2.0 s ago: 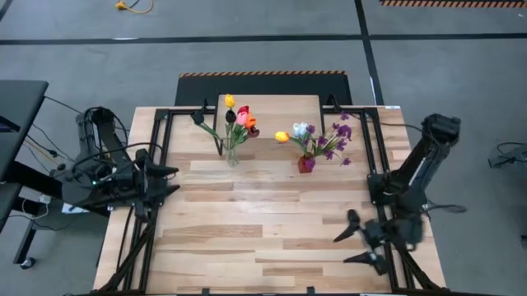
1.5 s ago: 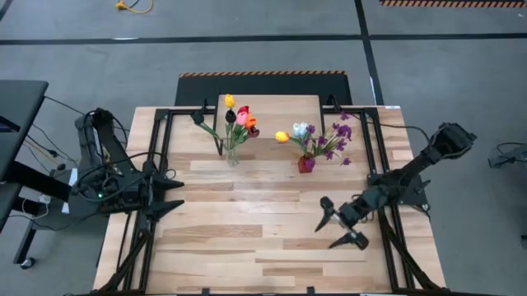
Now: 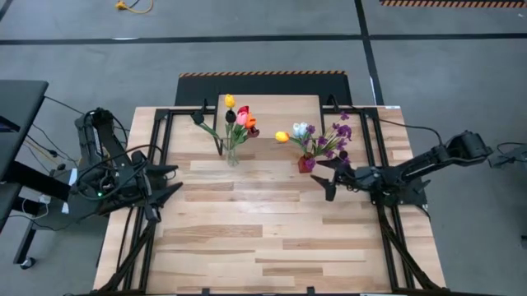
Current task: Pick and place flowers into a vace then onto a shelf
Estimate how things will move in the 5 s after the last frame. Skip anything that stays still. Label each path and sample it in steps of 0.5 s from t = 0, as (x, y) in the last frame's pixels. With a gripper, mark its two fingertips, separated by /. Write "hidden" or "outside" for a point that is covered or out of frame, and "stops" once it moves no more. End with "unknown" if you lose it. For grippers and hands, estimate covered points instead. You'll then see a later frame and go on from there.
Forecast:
red vase with purple flowers and tulips: (313, 146) (312, 145) (312, 145) (312, 145) (310, 145) (309, 145) (308, 146) (307, 146) (313, 142) (314, 133) (312, 115)
robot's right gripper: (311, 175)/(316, 163) (305, 169)/(312, 157) (306, 165)/(313, 153) (304, 162)/(312, 151) (297, 162)/(304, 150) (296, 160)/(304, 149) (297, 159)/(303, 150) (298, 158)/(302, 152) (298, 160)/(302, 154) (297, 156)/(301, 149) (292, 137)/(296, 129)

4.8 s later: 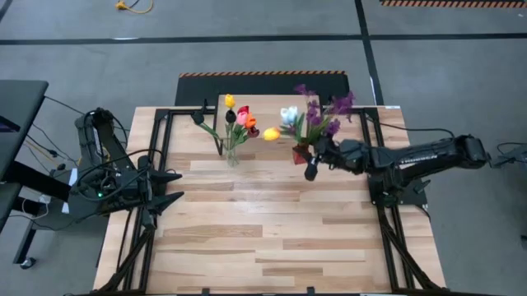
red vase with purple flowers and tulips: (310, 127) (315, 97) (314, 94) (312, 92) stops
robot's left gripper: (183, 176)/(185, 192) (183, 176)/(185, 192) (182, 176)/(185, 192) (183, 176)/(185, 192) (183, 176)/(185, 192) (183, 176)/(185, 192) (183, 177)/(185, 193) (204, 183)/(210, 197) (223, 189)/(233, 199) (234, 175)/(244, 181) (218, 174)/(228, 182)
robot's right gripper: (293, 148)/(297, 140) (296, 121)/(300, 114) (297, 111)/(300, 104) (293, 110)/(297, 103) (293, 115)/(299, 103) (300, 116)/(306, 103) (309, 127)/(315, 114) (324, 156)/(325, 141) (329, 174)/(329, 158) (336, 181)/(334, 165) (336, 173)/(337, 157)

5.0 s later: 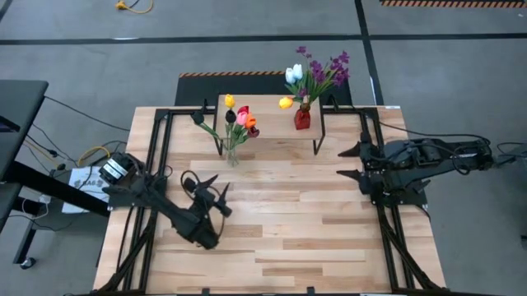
robot's left gripper: (218, 174)/(228, 182) (220, 170)/(231, 176) (222, 169)/(233, 175) (221, 169)/(233, 176) (218, 165)/(233, 173) (218, 162)/(233, 169) (217, 157)/(233, 163) (219, 158)/(235, 163) (217, 159)/(232, 164) (218, 157)/(233, 162) (209, 153)/(225, 160)

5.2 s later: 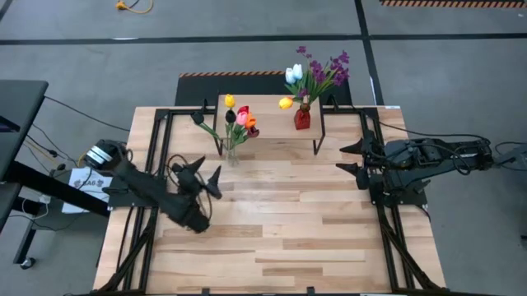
robot's left gripper: (205, 155)/(220, 164) (228, 194)/(238, 207) (226, 185)/(232, 199) (219, 164)/(222, 177) (225, 158)/(234, 168) (220, 153)/(231, 161) (223, 149)/(234, 157) (228, 146)/(238, 154) stops
robot's right gripper: (335, 165)/(339, 151) (335, 169)/(338, 155) (335, 182)/(336, 168) (333, 175)/(335, 161) (333, 172)/(336, 158) (333, 172)/(336, 158) (333, 172)/(336, 158) (333, 171)/(336, 157) (334, 177)/(335, 162) stops

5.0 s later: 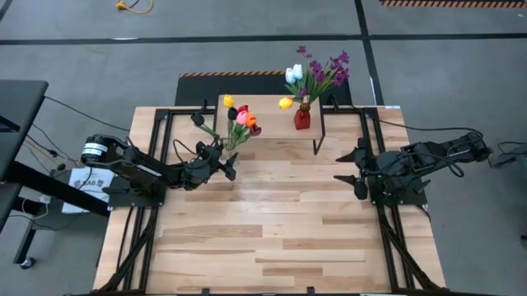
clear glass vase with colorful tulips: (231, 131) (233, 131) (234, 131) (235, 132) (233, 134) (231, 135) (229, 136) (227, 136) (215, 136) (200, 113) (205, 94)
robot's left gripper: (228, 144)/(238, 152) (230, 145)/(236, 151) (230, 145)/(237, 151) (230, 147)/(237, 153) (231, 148)/(238, 154) (233, 149)/(240, 156) (233, 148)/(240, 155) (236, 145)/(243, 153) (231, 136)/(239, 144) (222, 116)/(229, 124) (224, 101)/(230, 108)

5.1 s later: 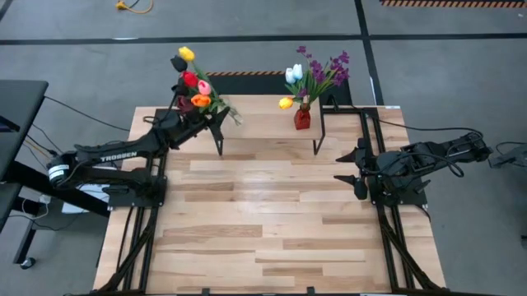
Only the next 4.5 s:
clear glass vase with colorful tulips: (206, 92) (213, 89) (221, 86) stops
robot's left gripper: (223, 100)/(230, 107) (229, 98)/(235, 105) (233, 97)/(240, 103) (233, 97)/(240, 104) (233, 97)/(241, 105) (232, 98)/(239, 107) (222, 97)/(230, 105) (213, 100)/(221, 108) (211, 125)/(217, 136) (211, 156)/(213, 169)
robot's right gripper: (333, 177)/(335, 162) (333, 176)/(335, 161) (333, 176)/(335, 161) (333, 176)/(335, 161) (333, 176)/(335, 161) (333, 176)/(335, 161) (333, 177)/(335, 162) (333, 177)/(335, 162) (332, 174)/(335, 159) (348, 182)/(344, 166)

